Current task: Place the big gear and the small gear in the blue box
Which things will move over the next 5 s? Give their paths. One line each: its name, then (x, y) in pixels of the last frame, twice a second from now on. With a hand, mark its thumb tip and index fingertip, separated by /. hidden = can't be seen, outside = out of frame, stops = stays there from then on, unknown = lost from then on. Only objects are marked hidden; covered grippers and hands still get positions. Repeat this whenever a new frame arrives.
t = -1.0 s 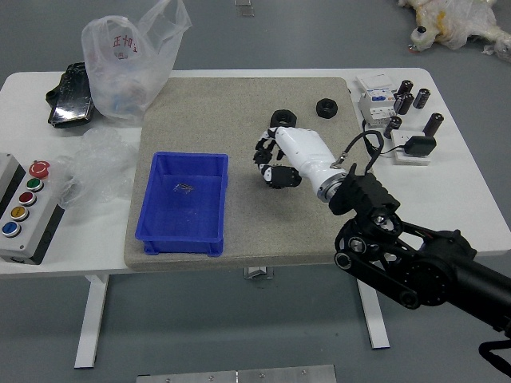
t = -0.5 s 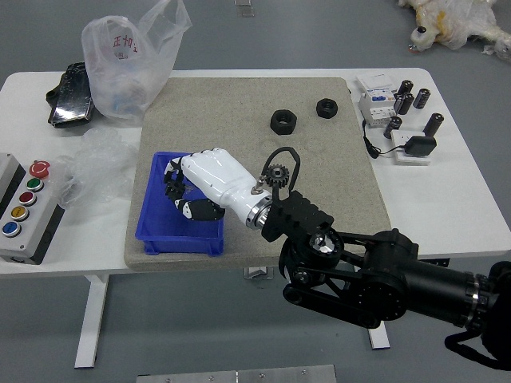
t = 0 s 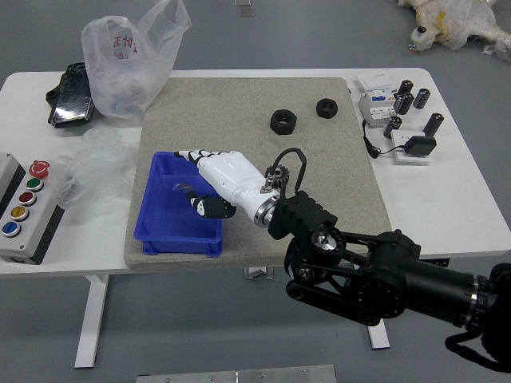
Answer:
big black gear: (277, 176) (277, 176) (277, 176) (276, 180) (267, 148) (180, 184) (200, 218) (204, 225) stops
white five-fingered robot hand: (188, 192)/(175, 155) (232, 159)/(233, 112) (263, 181)/(265, 141) (271, 192)/(273, 167) (263, 162)/(264, 134) (178, 200)/(172, 168) (180, 190)/(178, 132) (262, 140)/(270, 95) (371, 107)/(374, 73) (465, 100)/(455, 65) (487, 100)/(473, 63)

